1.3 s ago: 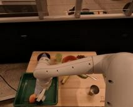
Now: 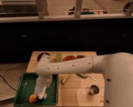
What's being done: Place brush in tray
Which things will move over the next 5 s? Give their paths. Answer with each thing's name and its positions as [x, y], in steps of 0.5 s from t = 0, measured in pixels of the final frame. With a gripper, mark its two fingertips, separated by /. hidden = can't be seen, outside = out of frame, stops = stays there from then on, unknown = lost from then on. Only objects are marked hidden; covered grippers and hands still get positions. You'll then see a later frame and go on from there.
orange-red peach: [33, 99] [29, 99] [25, 99] [25, 99] stops
robot gripper: [44, 87]/[47, 88] [41, 86]/[50, 89] [38, 85]/[53, 89] [37, 83]/[54, 88] [37, 82]/[54, 86] [37, 81]/[55, 86] stops

